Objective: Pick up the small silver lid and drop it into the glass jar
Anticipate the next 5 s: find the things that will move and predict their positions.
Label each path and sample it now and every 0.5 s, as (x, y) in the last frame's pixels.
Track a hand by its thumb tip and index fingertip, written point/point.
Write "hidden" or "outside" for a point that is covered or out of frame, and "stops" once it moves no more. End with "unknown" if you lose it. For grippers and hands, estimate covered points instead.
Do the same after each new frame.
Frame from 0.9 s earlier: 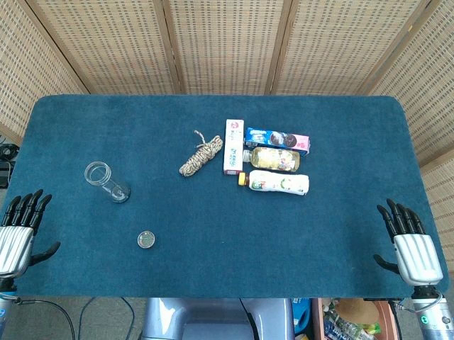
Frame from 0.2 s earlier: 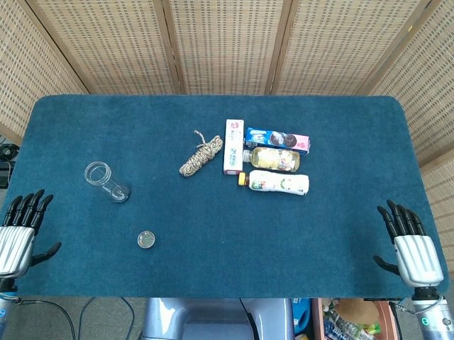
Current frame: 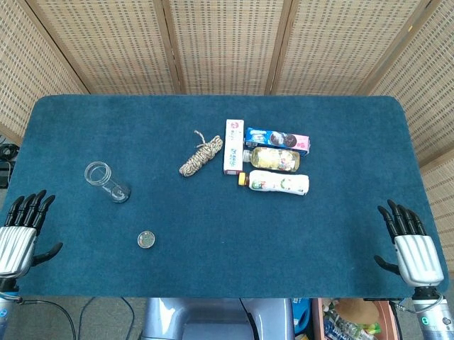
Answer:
left robot hand: (62, 244)/(55, 196) (74, 249)/(71, 202) (100, 248)/(107, 222) (115, 242)/(122, 225) (125, 243)/(130, 231) (130, 244)/(135, 233) (136, 244)/(140, 234) (141, 244)/(144, 235) (143, 243)/(146, 236) stops

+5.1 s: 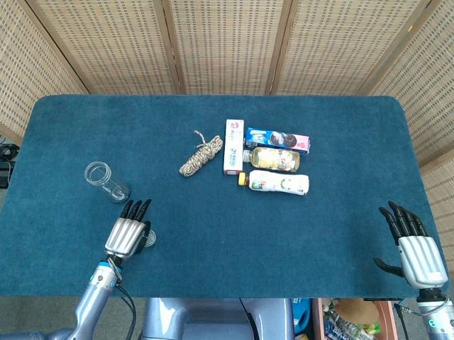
small silver lid: (148, 238) (145, 230) (115, 198) (89, 169) (86, 169) (88, 170) (93, 171) (95, 171) stops
left robot hand: (145, 239)/(147, 234) (140, 232)/(142, 227) (110, 198)/(113, 193) (84, 169)/(85, 165) (82, 168)/(83, 163) (84, 170)/(85, 165) (88, 170)/(89, 165) (90, 171)/(92, 166) (91, 173)/(92, 168) (87, 167)/(94, 147) (81, 196)/(77, 151)

